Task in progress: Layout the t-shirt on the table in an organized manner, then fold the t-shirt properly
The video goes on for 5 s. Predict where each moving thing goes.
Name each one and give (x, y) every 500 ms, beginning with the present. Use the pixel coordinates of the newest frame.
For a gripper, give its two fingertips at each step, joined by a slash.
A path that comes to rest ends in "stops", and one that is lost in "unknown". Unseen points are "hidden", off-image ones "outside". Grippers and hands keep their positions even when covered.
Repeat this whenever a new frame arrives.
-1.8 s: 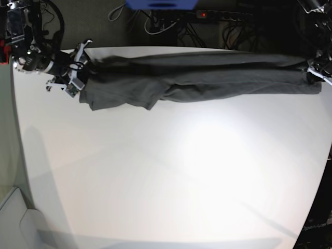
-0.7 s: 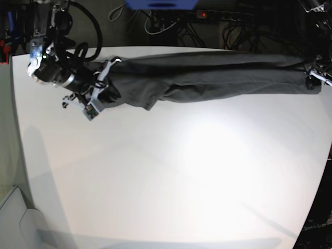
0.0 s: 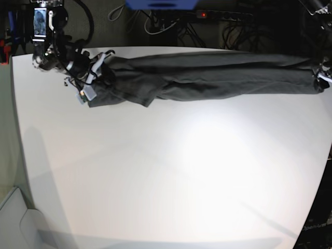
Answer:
dark grey t-shirt: (195, 77) (195, 78) (194, 79) (194, 79) (190, 81) (185, 83) (180, 83) (174, 83) (170, 83) stops
robot's left gripper: outside/(318, 90) (331, 80)/(313, 86) (318, 79)/(300, 84) (309, 82)/(306, 83) (317, 97)/(316, 98) (282, 104)/(280, 104) (240, 93)/(237, 93) (222, 104)/(219, 105) (194, 105)/(191, 105) (198, 99)/(195, 100) (190, 94)/(168, 93)

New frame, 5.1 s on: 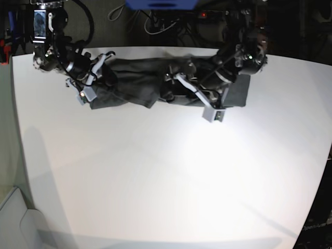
dark grey t-shirt: (168, 82) (167, 83) (166, 84) (164, 84) (163, 84) (164, 84) (170, 87) (167, 93) (165, 93) (165, 94) (173, 96)
robot's left gripper: (187, 96)/(166, 95) (254, 93)/(239, 100) (252, 92)/(236, 98) (251, 95)/(235, 102) (251, 95)/(235, 102) (250, 95)/(235, 102) (250, 95)/(235, 102) (250, 96)/(234, 103) (246, 106)/(246, 106) (259, 92)/(259, 92) (244, 100)/(244, 100)
robot's right gripper: (115, 81)/(113, 82) (113, 83)/(111, 84) (100, 85)/(88, 94) (85, 91)/(68, 99) (95, 86)/(79, 91) (99, 85)/(83, 90) (108, 85)/(104, 86) (104, 101)/(101, 102) (101, 100)/(98, 102) (102, 100)/(99, 102) (109, 101)/(106, 103)

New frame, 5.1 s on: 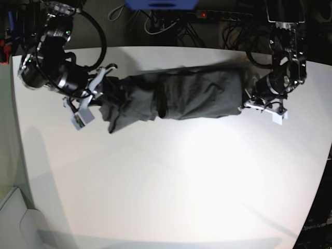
dark grey t-shirt: (175, 96) (195, 95) (205, 93) (206, 93) (209, 92) (213, 92) (218, 89) (219, 90) (220, 91) (218, 95) (218, 95)
robot's left gripper: (245, 102)/(245, 102) (244, 101)/(244, 101) (243, 102)/(243, 102) (245, 103)/(245, 103) (276, 101)/(276, 101) (282, 100)/(282, 100) (281, 95)/(281, 95) (288, 79)/(288, 80) (279, 86)/(279, 86) (274, 83)/(274, 83) (270, 82)/(268, 84)
robot's right gripper: (121, 101)/(118, 103) (172, 99)/(170, 102) (201, 95)/(199, 98) (207, 95)/(206, 98) (209, 100)/(208, 102) (224, 96)/(223, 99) (232, 99)/(225, 108) (232, 91)/(229, 97) (227, 78)/(224, 83) (220, 106)/(217, 109) (220, 119)/(216, 123)

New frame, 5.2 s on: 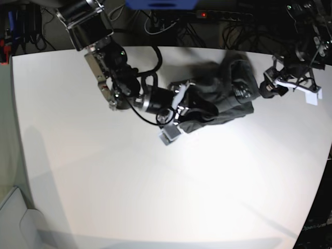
robot's left gripper: (276, 85)/(265, 94) (273, 100)/(259, 113) (262, 92)/(251, 102) (257, 99)/(245, 111) (247, 115)/(246, 116) (250, 117)/(249, 119) (250, 117)/(249, 119) (252, 117)/(251, 118) (265, 109)/(259, 116) (271, 102)/(256, 115) (274, 82)/(260, 97)
robot's right gripper: (216, 115)/(213, 119) (208, 113)/(204, 117) (203, 113)/(200, 116) (203, 113)/(200, 117) (199, 114)/(195, 117) (196, 114)/(193, 118) (220, 123)/(217, 126) (209, 124)/(206, 125) (204, 121)/(200, 123) stops

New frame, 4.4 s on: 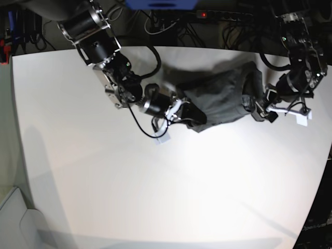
dark grey t-shirt: (221, 96) (222, 96) (223, 96) (222, 95) (222, 95) (222, 95) (220, 97) (213, 100) (211, 102) (212, 103) (213, 103)
robot's left gripper: (271, 105)/(256, 119) (270, 83)/(256, 97) (283, 97)/(270, 112) (277, 81)/(264, 96) (274, 77)/(265, 90) (271, 77)/(271, 77) (261, 98)/(261, 98) (233, 128)/(232, 128) (224, 167)/(224, 167) (270, 127)/(270, 127) (260, 113)/(260, 113)
robot's right gripper: (203, 122)/(199, 123) (203, 122)/(199, 123) (201, 121)/(198, 123) (196, 120)/(193, 122) (180, 140)/(176, 143) (178, 148)/(174, 149) (189, 122)/(185, 124) (194, 84)/(190, 87) (181, 75)/(178, 79) (168, 88)/(164, 91) (156, 105)/(152, 109)

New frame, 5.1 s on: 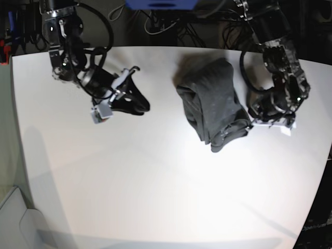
dark grey t-shirt: (213, 103) (200, 105) (195, 105) (195, 105) (194, 106) (191, 108) stops
robot's left gripper: (253, 115)/(253, 115) (213, 131)/(213, 131) (233, 135)/(233, 135) (296, 94)/(296, 94) (308, 73)/(308, 73) (306, 73)/(306, 73) (299, 57)/(299, 57) (289, 27)/(289, 27) (275, 4)/(275, 4) (242, 5)/(242, 5) (223, 10)/(223, 10)
robot's right gripper: (149, 109)/(145, 113) (123, 107)/(118, 110) (147, 101)/(142, 105) (212, 91)/(208, 97) (228, 91)/(225, 95) (199, 86)/(195, 90) (191, 90)/(186, 95) (146, 42)/(142, 45) (124, 4)/(121, 6) outside (98, 13)/(96, 13)

